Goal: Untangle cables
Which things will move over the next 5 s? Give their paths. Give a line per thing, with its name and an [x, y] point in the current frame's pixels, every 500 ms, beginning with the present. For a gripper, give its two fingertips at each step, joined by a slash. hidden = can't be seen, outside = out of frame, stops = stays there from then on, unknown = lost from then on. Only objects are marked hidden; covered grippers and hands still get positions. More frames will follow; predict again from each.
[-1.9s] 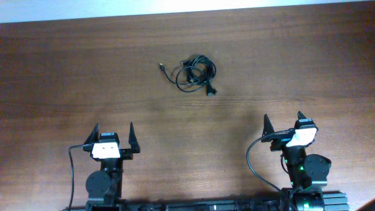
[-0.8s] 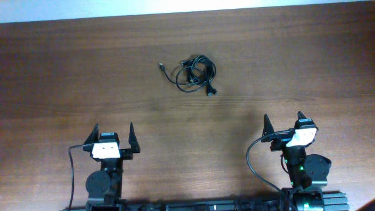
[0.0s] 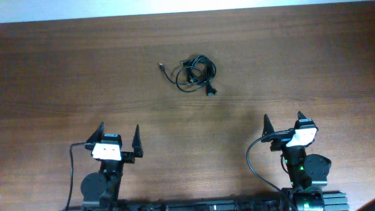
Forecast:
long black cable: [199, 73] [199, 73] [199, 73] [199, 73] [198, 71] [194, 74] [195, 108] [192, 108] [181, 115] [178, 125] [182, 120]
thin black cable: [189, 76] [189, 76] [189, 76] [189, 76] [188, 75] [186, 80] [186, 117] [184, 118] [175, 126] [171, 137] [174, 132]
black cable with large plugs: [200, 73] [200, 73] [200, 73] [200, 73] [199, 72] [195, 74] [196, 105] [194, 107] [181, 114] [179, 123] [183, 119]
robot's left gripper: [105, 123]/[137, 125] [104, 120]/[137, 123] [127, 105]/[156, 117] [140, 83]/[168, 95] [174, 63]/[193, 68] [195, 85]/[195, 85] [183, 103]/[205, 107] [178, 92]/[184, 94] [166, 104]/[167, 104] [163, 114]/[164, 114] [166, 108]/[167, 108]
robot's right gripper: [267, 116]/[297, 113] [267, 116]/[297, 113] [266, 116]/[297, 113] [266, 116]/[297, 113] [266, 116]/[297, 113] [266, 116]/[297, 113] [266, 116]/[297, 113] [266, 116]/[297, 113] [266, 116]/[297, 113] [266, 116]/[296, 113] [244, 128]/[260, 123]

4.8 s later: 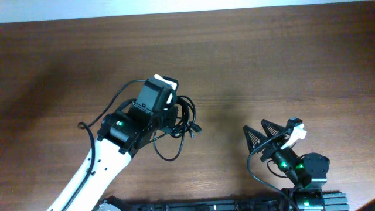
long black cable: [181, 119] [184, 122] [184, 123] [184, 122] [188, 120] [195, 119] [201, 120] [209, 121] [217, 124] [198, 112] [179, 100]
thin black cable: [173, 131] [176, 133] [175, 132] [174, 131] [181, 127] [189, 126] [195, 129] [203, 128] [214, 129] [195, 117] [175, 106]
black cable with large plugs: [182, 118] [185, 121] [184, 122] [183, 121] [187, 119] [193, 118] [200, 119] [207, 119] [215, 122] [193, 111] [171, 100]
robot's left gripper: [166, 108]/[166, 108] [169, 108]/[169, 108] [178, 110]/[178, 111] [171, 107]/[171, 108] [171, 100]/[172, 101] [155, 93]/[174, 105] [165, 102]/[181, 115] [183, 100]/[196, 107] [212, 106]/[216, 109] [157, 79]/[157, 79] [149, 82]/[149, 82]
robot's right gripper: [246, 127]/[262, 121] [236, 113]/[242, 105] [194, 118]/[199, 117] [190, 112]/[197, 113] [192, 112]/[192, 112] [190, 123]/[190, 123] [212, 122]/[212, 122] [212, 123]/[212, 123] [212, 123]/[212, 122] [222, 108]/[222, 108] [224, 100]/[230, 99]

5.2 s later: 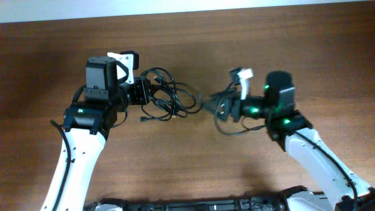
long black cable: [171, 96] [171, 107] [173, 111] [169, 111] [164, 111] [181, 114] [191, 115] [199, 109] [206, 111] [208, 113] [207, 117]
thin black cable: [168, 101] [167, 113] [170, 117] [168, 117] [165, 117] [179, 122] [189, 122] [195, 116] [190, 121] [192, 121] [198, 117]
black cable with large plugs: [162, 96] [162, 107] [166, 112] [162, 110] [158, 108] [176, 114] [187, 117] [193, 112] [184, 118] [184, 121] [191, 121]
robot's left gripper: [148, 83]/[148, 83] [151, 94]/[151, 94] [155, 98]/[155, 98] [150, 112]/[150, 112] [142, 106]/[142, 106] [171, 105]/[171, 105] [166, 100]/[180, 103] [149, 128]/[174, 118] [154, 135]/[174, 126] [159, 122]/[178, 118] [157, 122]/[182, 118]
robot's right gripper: [204, 104]/[211, 96] [194, 104]/[208, 93] [185, 118]/[200, 102] [202, 114]/[202, 114] [225, 112]/[235, 110] [194, 135]/[202, 126] [200, 126]/[201, 126] [198, 114]/[198, 114] [197, 99]/[197, 99] [233, 104]/[243, 108] [222, 121]/[237, 124]

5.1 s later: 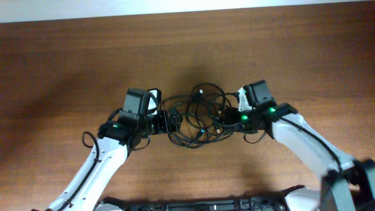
long black cable: [206, 117] [213, 114] [236, 103] [273, 91] [286, 107] [266, 128] [241, 129] [229, 128] [229, 123] [241, 109] [252, 96]
thin black cable: [200, 116] [199, 116] [202, 116] [218, 109] [231, 104] [233, 104] [233, 104] [231, 105] [230, 104] [229, 102] [229, 99]
black cable with large plugs: [192, 121] [191, 119] [195, 118] [206, 114] [215, 114] [217, 116] [216, 116] [214, 115] [214, 114] [216, 111] [219, 108]
robot's left gripper: [157, 122]/[182, 118] [157, 124]/[181, 119] [175, 135]/[184, 134] [173, 139]/[181, 139] [176, 129]/[200, 127] [182, 124]/[204, 123] [179, 126]/[202, 125] [143, 138]/[167, 126] stops
robot's right gripper: [219, 122]/[233, 125] [204, 114]/[204, 114] [228, 89]/[228, 88] [352, 7]/[352, 7] [343, 27]/[343, 27] [261, 105]/[276, 109] [252, 81]/[276, 86] [203, 135]/[217, 130] [200, 134]/[206, 134] [203, 129]/[203, 129] [243, 57]/[243, 57]

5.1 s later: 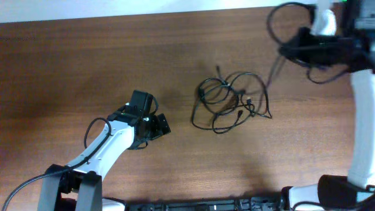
long black cable: [255, 94] [258, 100] [258, 101] [249, 102] [260, 83] [294, 82] [333, 85] [349, 86] stops
thin black cable: [229, 99] [236, 100] [236, 100] [226, 94] [188, 111] [176, 116] [170, 118] [173, 117] [182, 113] [192, 110] [219, 102]
black cable with large plugs: [219, 108] [224, 108] [224, 108] [211, 100] [163, 115] [145, 119] [135, 121] [135, 124] [140, 127] [146, 130] [165, 134]
robot's left gripper: [142, 141]/[166, 129] [176, 109]/[195, 99] [225, 139]/[233, 114] [203, 114]/[203, 113] [140, 127]/[141, 127] [116, 136]/[116, 136] [120, 136]/[120, 135] [117, 144]/[140, 125] [121, 141]/[145, 124] [101, 69]/[133, 58] [153, 131]/[169, 126]
robot's right gripper: [278, 51]/[278, 51] [289, 68]/[289, 68] [290, 69]/[290, 69] [289, 84]/[289, 84] [318, 78]/[318, 78] outside [350, 64]/[365, 77] [278, 72]/[296, 80] [182, 133]/[194, 129] [205, 123]/[205, 123] [248, 98]/[248, 98]

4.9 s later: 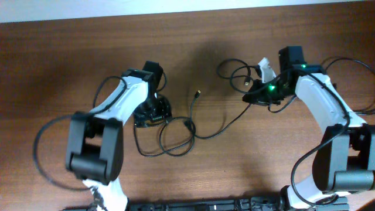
thin black cable: [218, 103] [225, 98] [229, 98] [246, 92] [281, 48] [277, 45] stops
black cable with large plugs: [163, 134] [169, 132] [174, 128] [174, 119] [165, 111] [161, 108] stops
robot's left gripper: [147, 126]/[167, 120] [152, 128]/[175, 123] [160, 158]/[184, 145] [177, 147]/[177, 147] [156, 140]/[156, 140] [153, 137]/[153, 137] stops
robot's right gripper: [244, 99]/[244, 99] [250, 91]/[250, 91] [253, 93]/[253, 93] [257, 92]/[257, 92] [305, 21]/[305, 21] [295, 31]/[295, 31] [294, 42]/[295, 42] [285, 38]/[302, 40] [287, 62]/[316, 71] [235, 91]/[262, 91] [256, 127]/[287, 124]

